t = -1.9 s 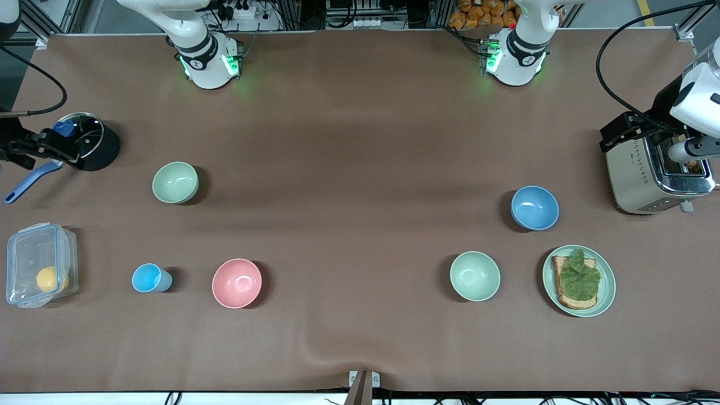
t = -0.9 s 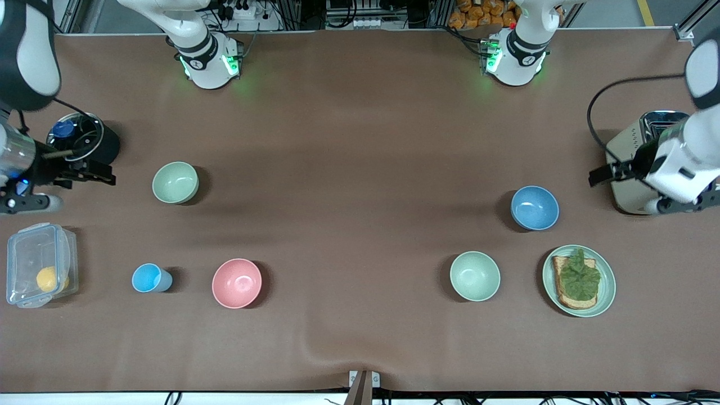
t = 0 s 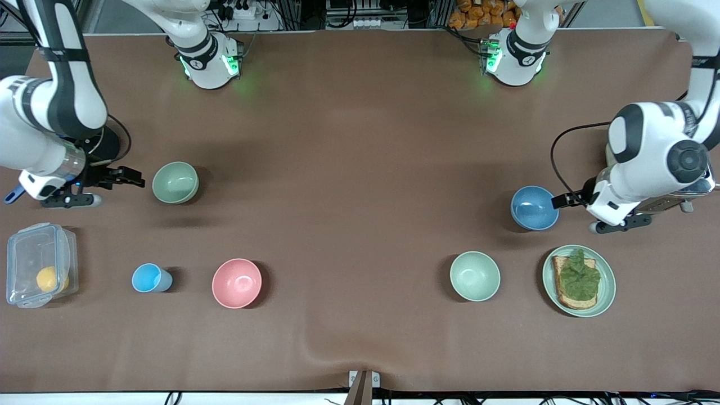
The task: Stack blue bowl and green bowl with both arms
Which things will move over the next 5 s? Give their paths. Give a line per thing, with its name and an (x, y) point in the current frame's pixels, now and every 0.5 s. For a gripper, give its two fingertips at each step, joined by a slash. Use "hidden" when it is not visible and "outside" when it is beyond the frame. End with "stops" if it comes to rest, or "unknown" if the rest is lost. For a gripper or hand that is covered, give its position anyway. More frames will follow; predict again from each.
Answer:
green bowl: (175, 182) (175, 182) (175, 182) (175, 182) (187, 187) (230, 187) (297, 184) (342, 186) (372, 189) (383, 190) (390, 191)
blue bowl: (534, 208) (534, 208) (534, 208) (537, 210) (538, 211) (545, 214) (543, 217) (530, 216) (522, 216) (519, 217) (513, 215)
robot's left gripper: (556, 206)/(587, 200) (548, 210)/(578, 205) (548, 210)/(573, 205) (554, 208)/(560, 207) (557, 208)/(558, 208) (566, 211)/(567, 210) (566, 216)/(568, 215) (547, 212)/(549, 211) (546, 215)/(548, 214) (539, 214)/(541, 214) (540, 216)/(542, 215)
robot's right gripper: (111, 186)/(141, 184) (131, 186)/(157, 184) (138, 189)/(157, 188) (153, 190)/(164, 190) (163, 189)/(165, 189) (212, 185)/(214, 185) (282, 176)/(283, 177) (332, 180)/(333, 181) (362, 179)/(363, 180) (373, 180)/(375, 181) (375, 178)/(381, 185)

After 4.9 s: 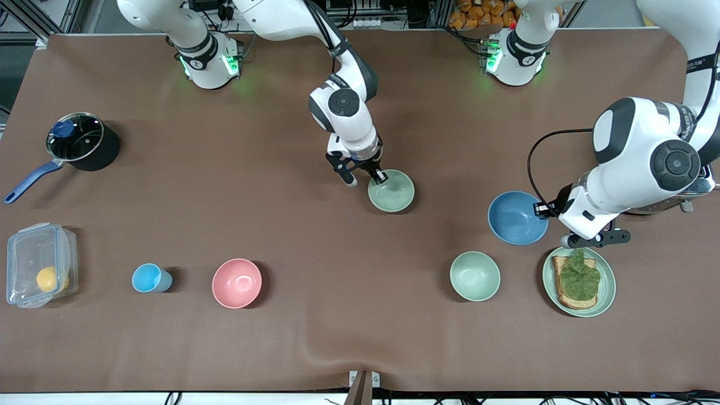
blue bowl: (518, 217) (502, 210) (486, 203) (470, 197) (455, 190) (437, 185) (413, 181) (394, 179) (390, 180) (389, 183) (391, 187)
robot's left gripper: (541, 216)/(543, 215) (535, 215)/(537, 215) (520, 206)/(522, 206) (491, 191)/(493, 191) (478, 184)/(480, 184) (461, 179)/(462, 179) (434, 175)/(436, 174) (414, 173)/(416, 172) (409, 173)/(410, 173) (408, 176)/(409, 176) (411, 181)/(413, 180)
robot's right gripper: (376, 179)/(379, 183) (370, 173)/(384, 190) (352, 174)/(364, 199) (344, 184)/(346, 213) (355, 190)/(353, 218) stops

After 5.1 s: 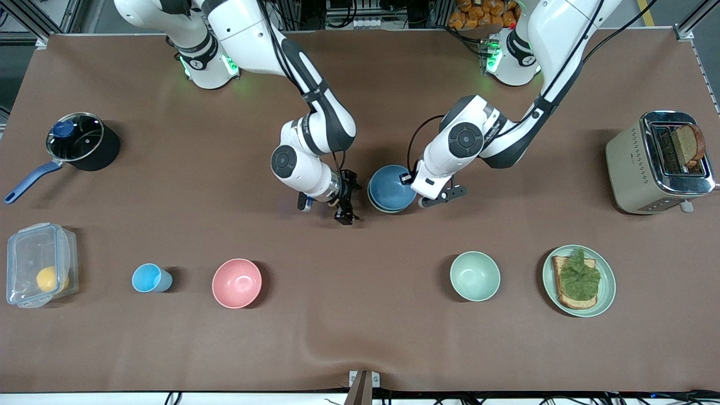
robot's left gripper: (412, 182)/(414, 181) (410, 184)/(412, 183) (406, 187)/(418, 183) (405, 200)/(432, 190) (465, 211)/(496, 198) (550, 194)/(589, 179) (588, 194)/(628, 174) (585, 190)/(628, 173) (604, 186)/(650, 175) (616, 180)/(663, 173) (605, 177)/(653, 171)
robot's right gripper: (360, 190)/(357, 218) (360, 190)/(357, 218) (360, 190)/(357, 217) (358, 189)/(356, 217) (330, 181)/(334, 210) (281, 170)/(291, 200) (205, 170)/(223, 198) (133, 169)/(161, 188) (79, 169)/(112, 181) (89, 158)/(125, 168) (93, 159)/(129, 169)

